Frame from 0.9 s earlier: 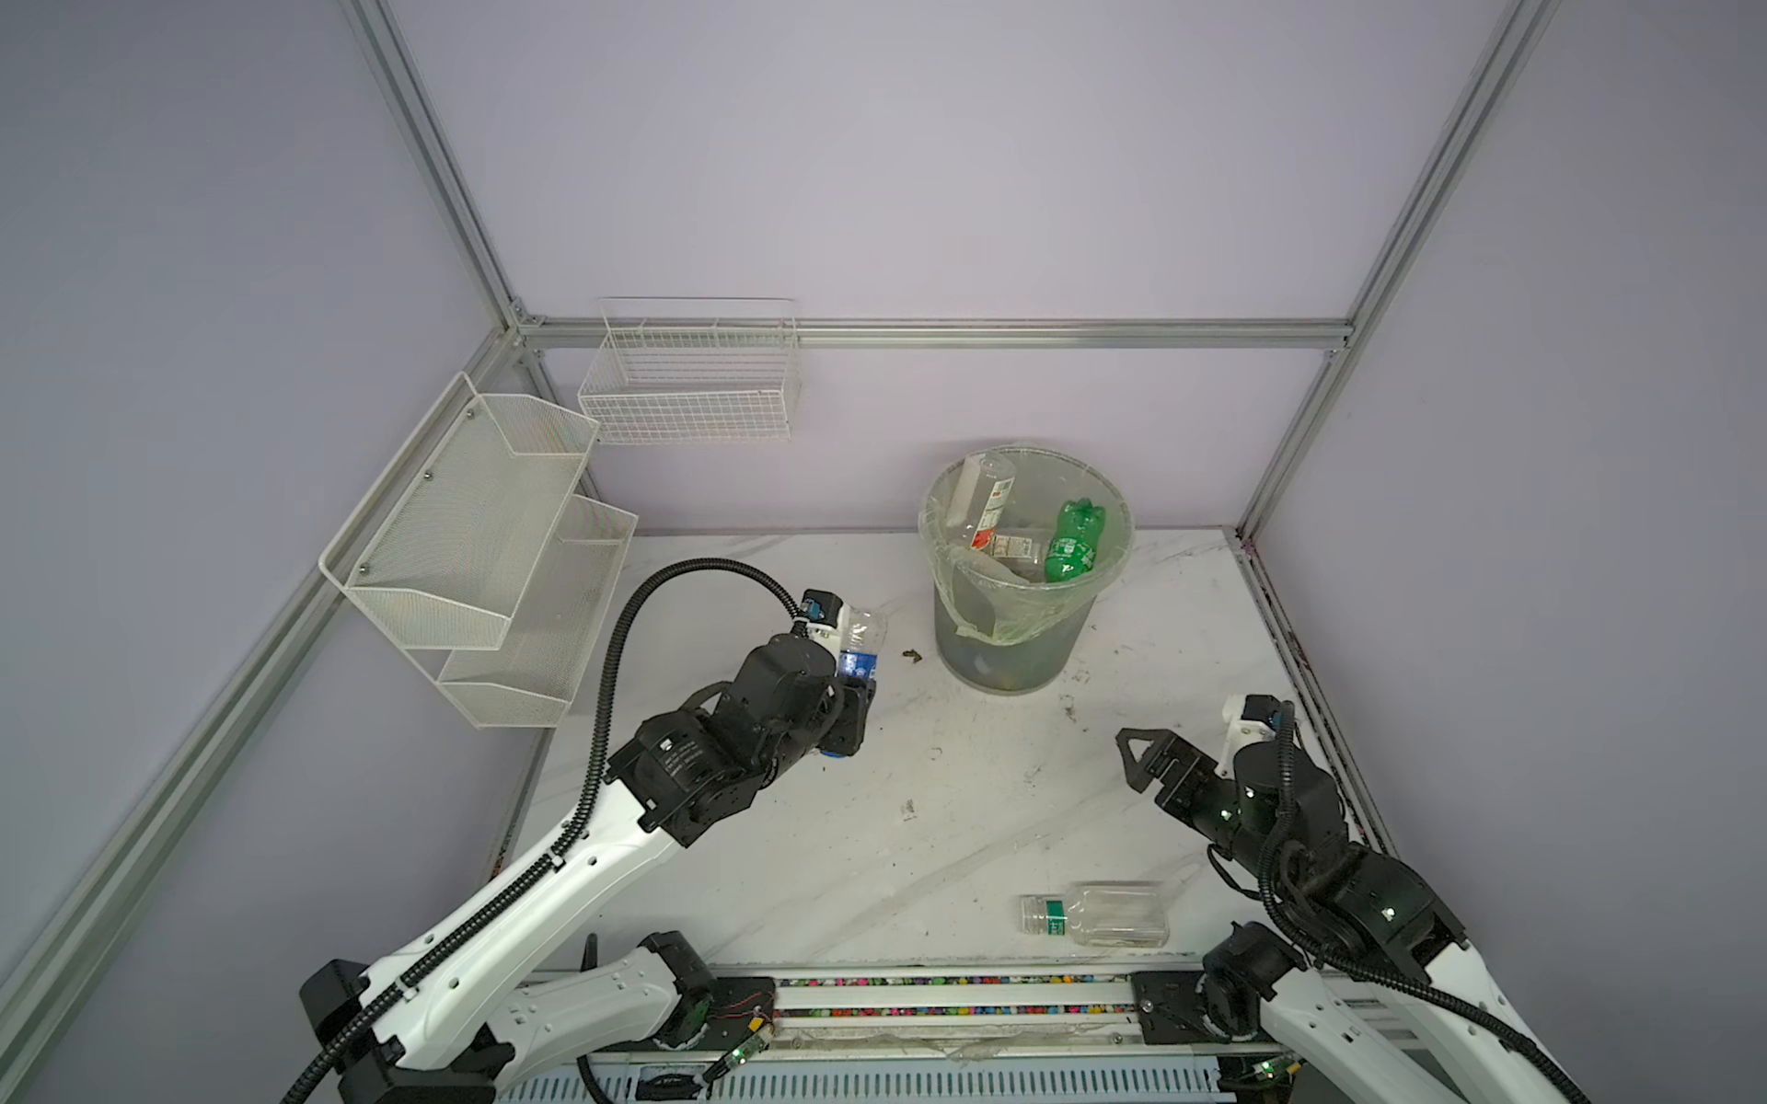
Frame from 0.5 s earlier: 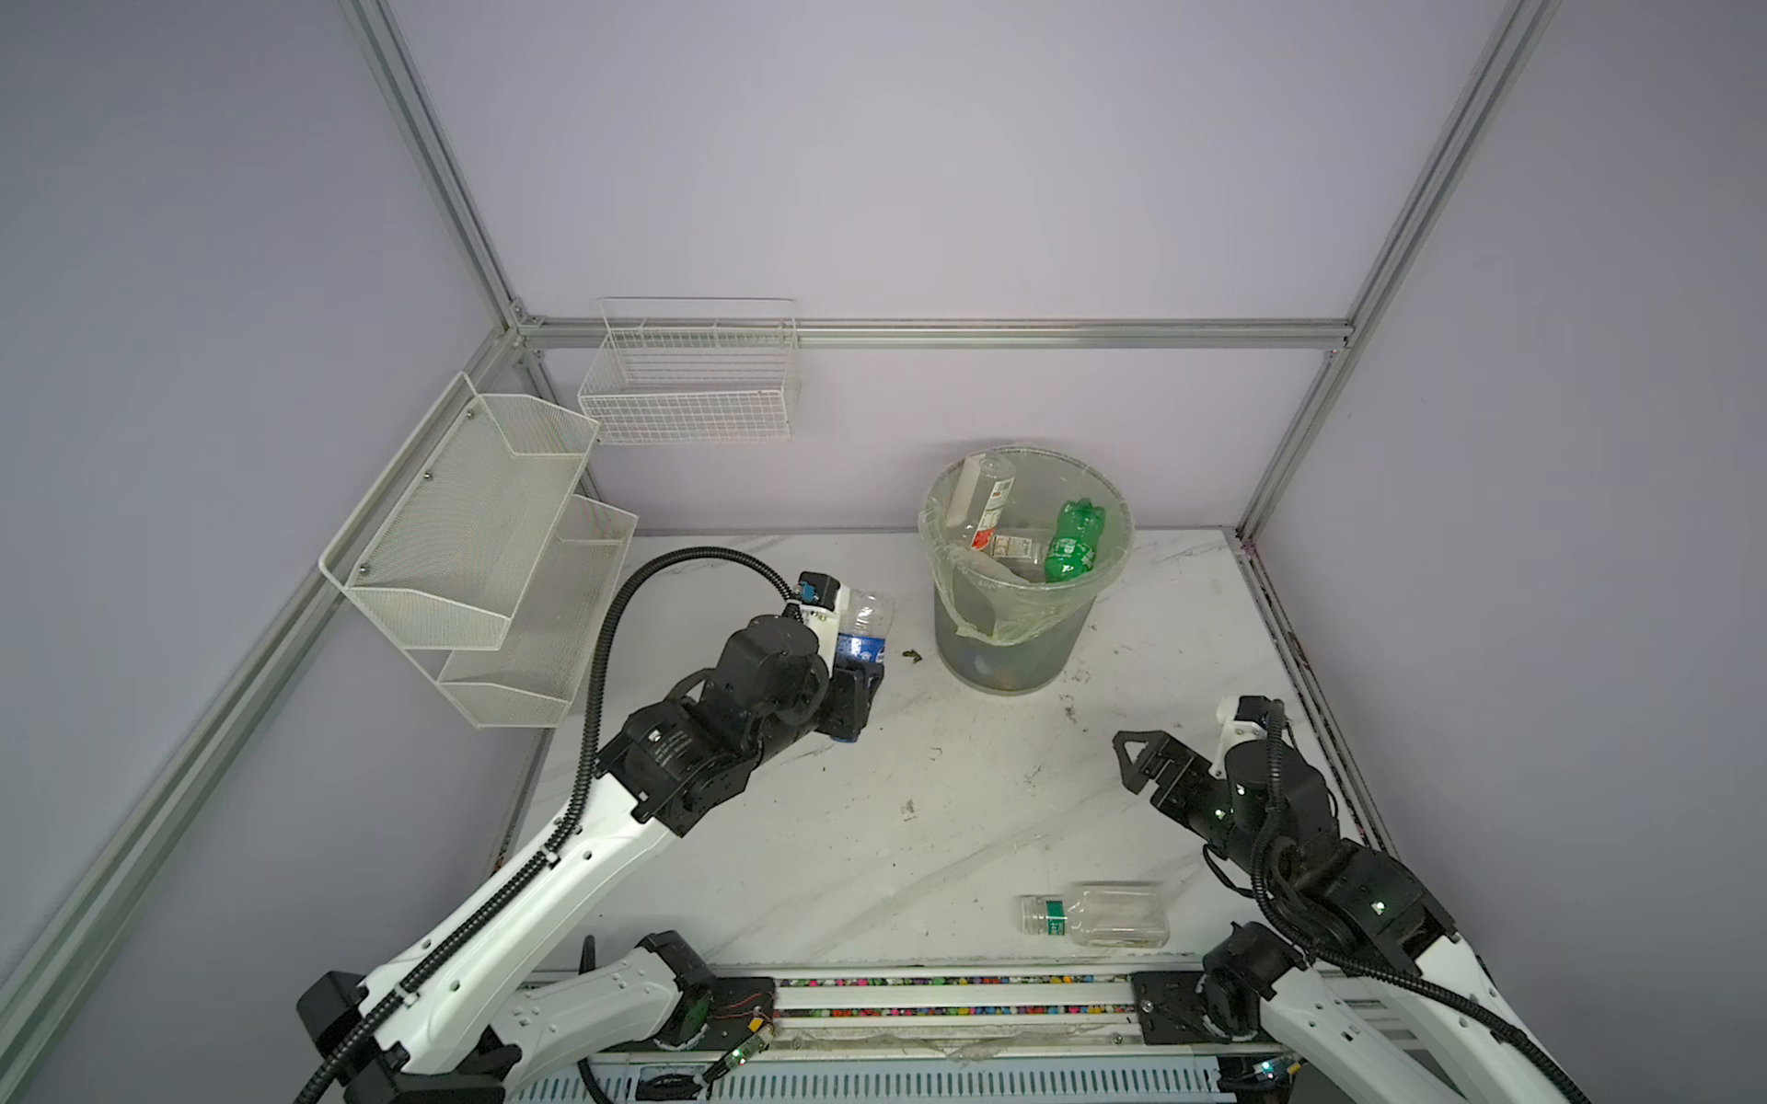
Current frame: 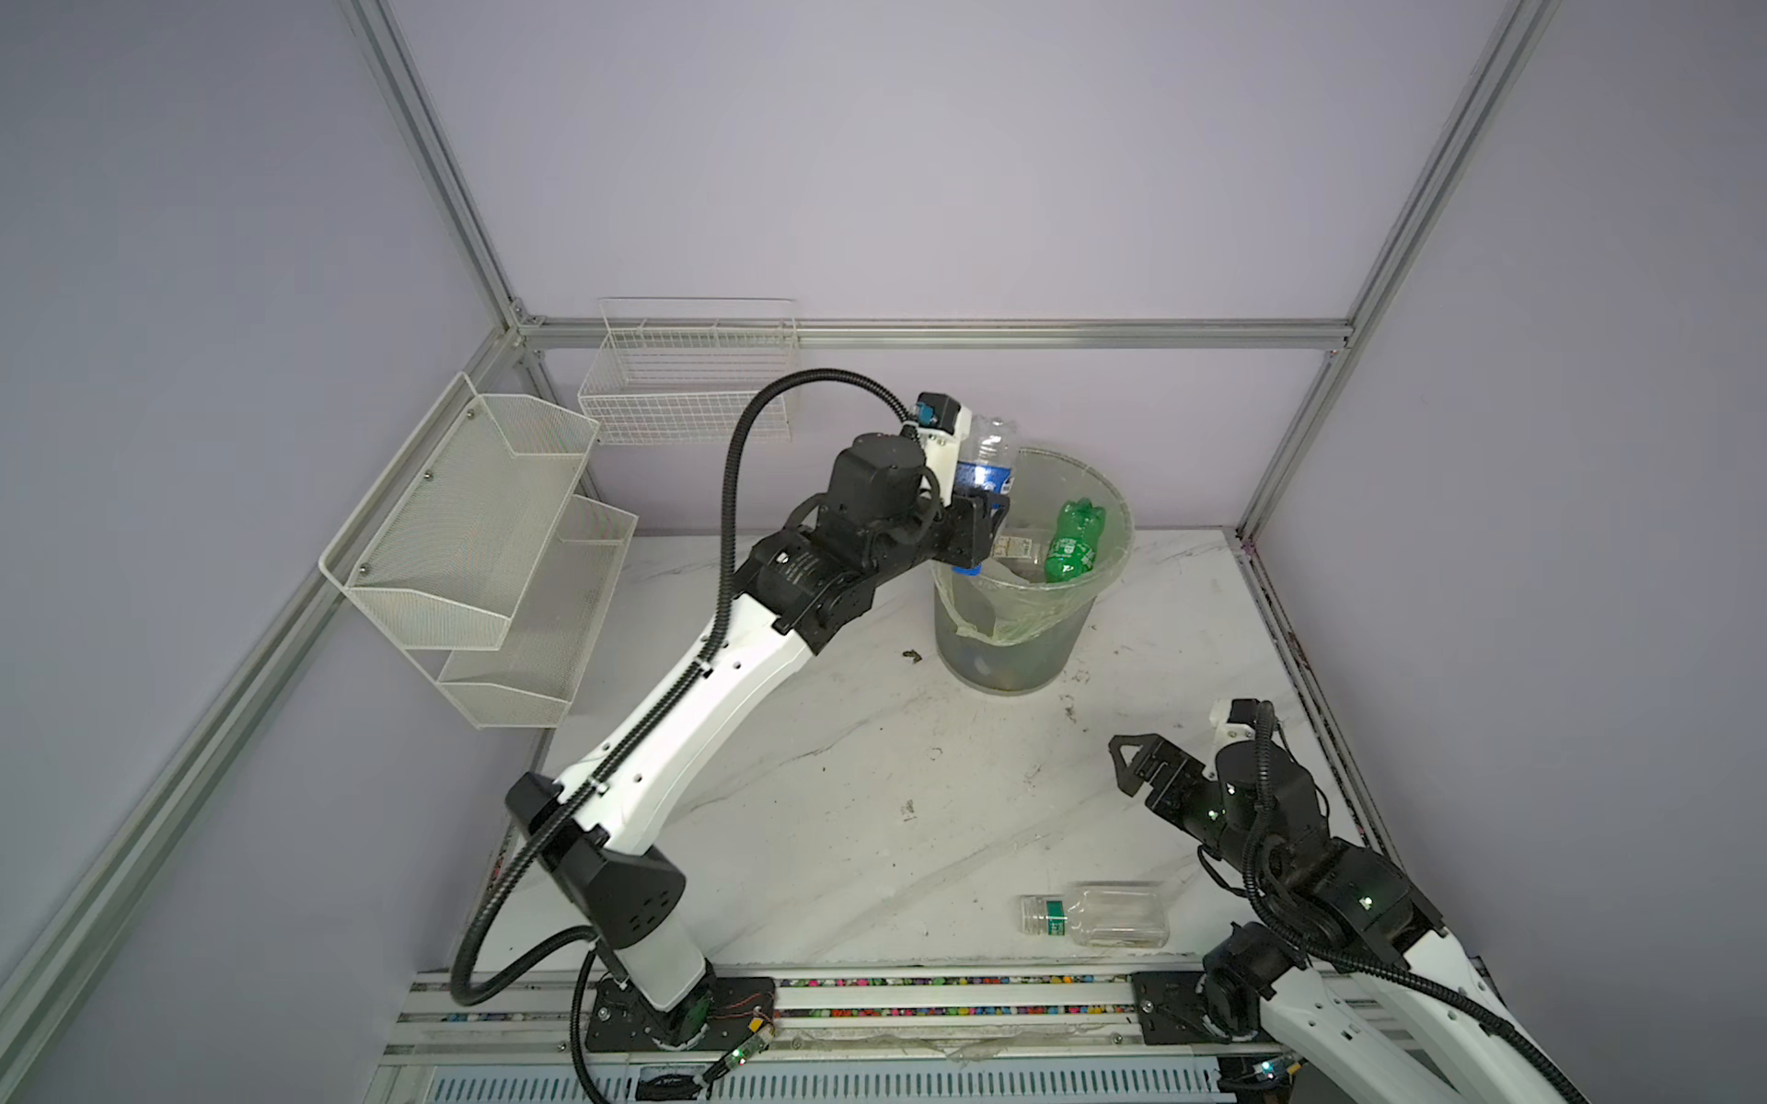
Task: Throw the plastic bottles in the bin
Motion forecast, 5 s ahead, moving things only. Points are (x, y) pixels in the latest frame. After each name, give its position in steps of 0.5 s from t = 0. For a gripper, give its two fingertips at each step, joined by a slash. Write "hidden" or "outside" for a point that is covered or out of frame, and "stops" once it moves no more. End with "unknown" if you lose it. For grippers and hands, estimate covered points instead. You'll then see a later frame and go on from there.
blue-label plastic bottle: (983, 491) (1019, 552) (995, 582) (986, 593) stops
clear bottle with green band: (1096, 914) (1096, 914) (1096, 914) (1096, 914) (1096, 914) (1096, 914) (1096, 914) (1096, 914) (1097, 912) (1097, 902) (1075, 830)
robot's left gripper: (966, 491)/(1007, 501) (993, 469)/(1068, 484) (897, 472)/(983, 495) (936, 613)/(1003, 665) (999, 723)/(1045, 796) (1046, 800)/(1082, 882) (1079, 861)/(1109, 949) (1072, 888)/(1098, 974) (1077, 891)/(1102, 975) (1084, 902)/(1100, 953) (1069, 818)/(1090, 865)
robot's right gripper: (1112, 741)/(1167, 776) (1121, 739)/(1172, 774) (1116, 741)/(1169, 777) (1104, 742)/(1163, 780) (1105, 736)/(1165, 775) (1101, 729)/(1165, 766) (1133, 700)/(1189, 743) stops

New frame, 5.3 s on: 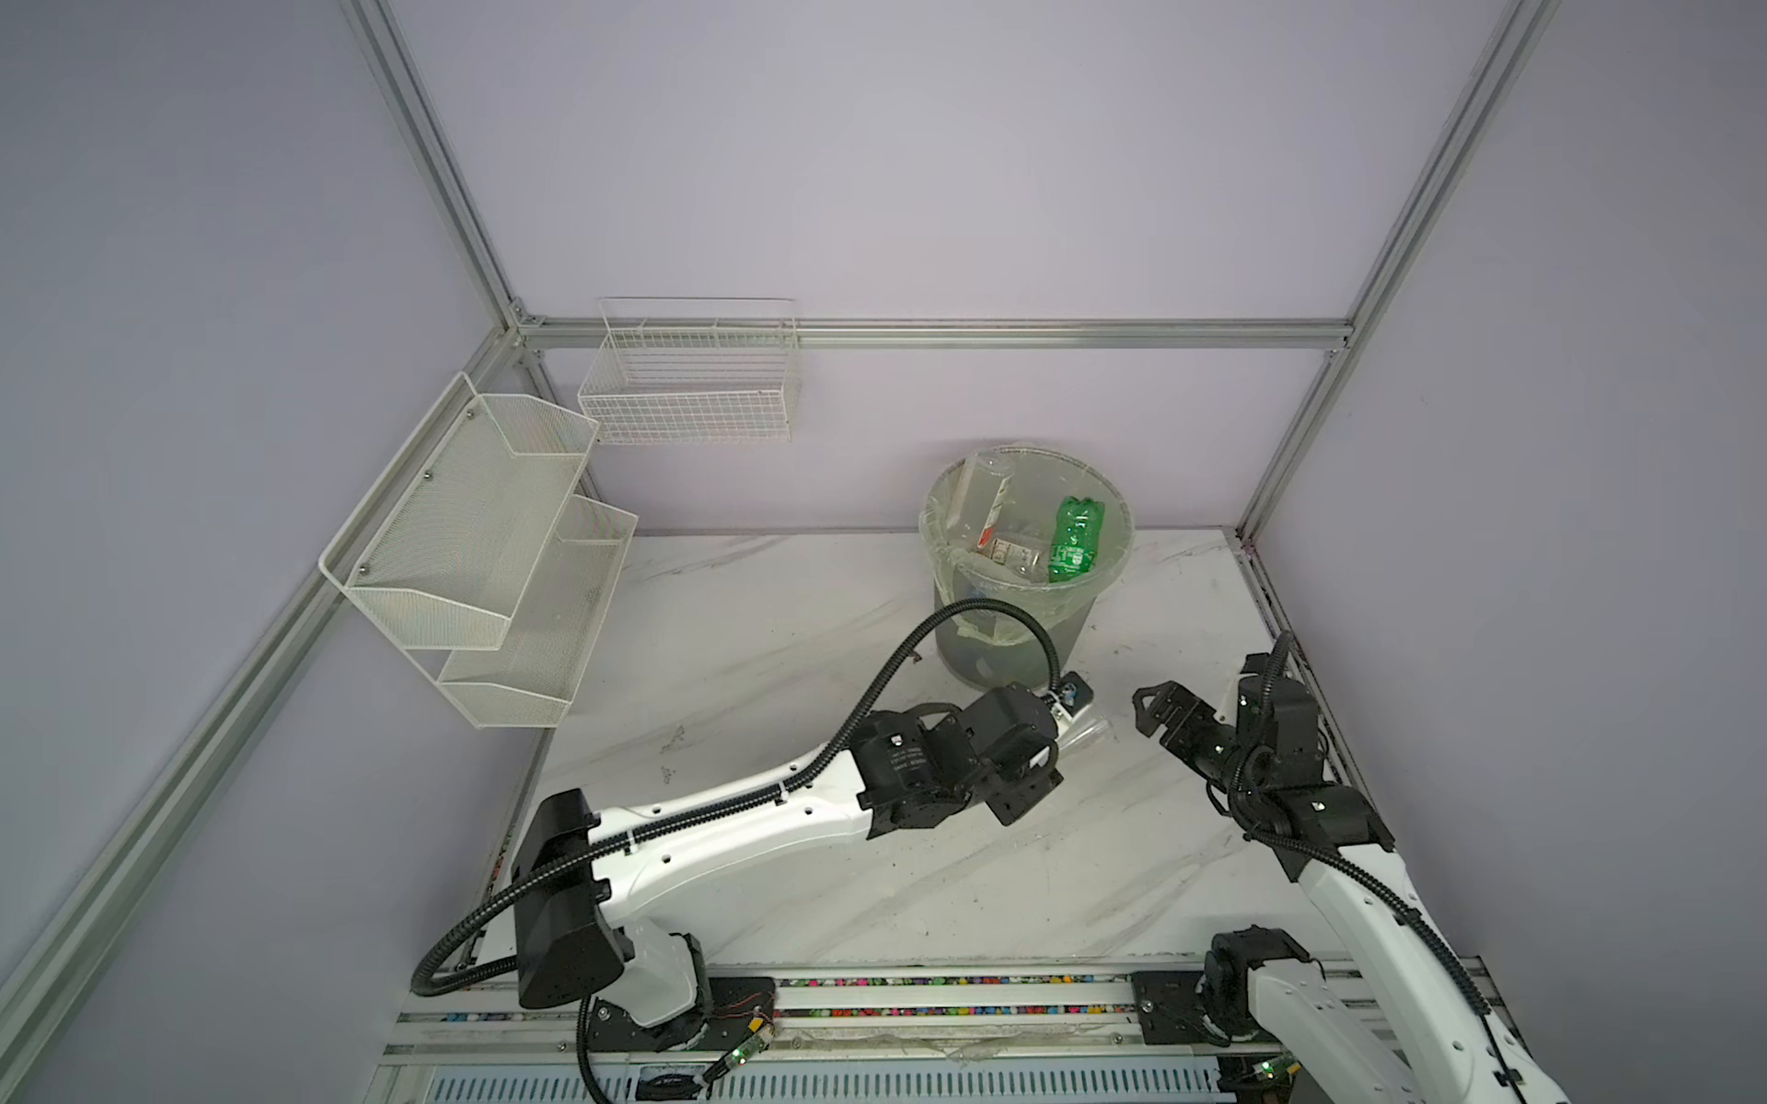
clear bottle with green band: (1046, 742) (939, 662) (925, 634) (998, 562) (1018, 542) (1028, 537) (1017, 540) stops
robot's left gripper: (1019, 732)/(1051, 772) (905, 665)/(947, 686) (881, 661)/(924, 673) (1001, 466)/(1069, 486) (942, 430)/(1023, 446) (882, 472)/(962, 488) (781, 620)/(858, 626) (692, 695)/(770, 677) (656, 712)/(729, 684) (640, 704)/(712, 685) (646, 694)/(713, 680)
robot's right gripper: (1136, 695)/(1189, 732) (1126, 731)/(1173, 768) (1130, 728)/(1177, 763) (1130, 728)/(1176, 763) (1129, 730)/(1176, 766) (1126, 726)/(1173, 762) (1126, 716)/(1172, 752) (1151, 681)/(1204, 720) (1214, 669)/(1268, 717) (1215, 650)/(1278, 693) (1194, 641)/(1257, 677)

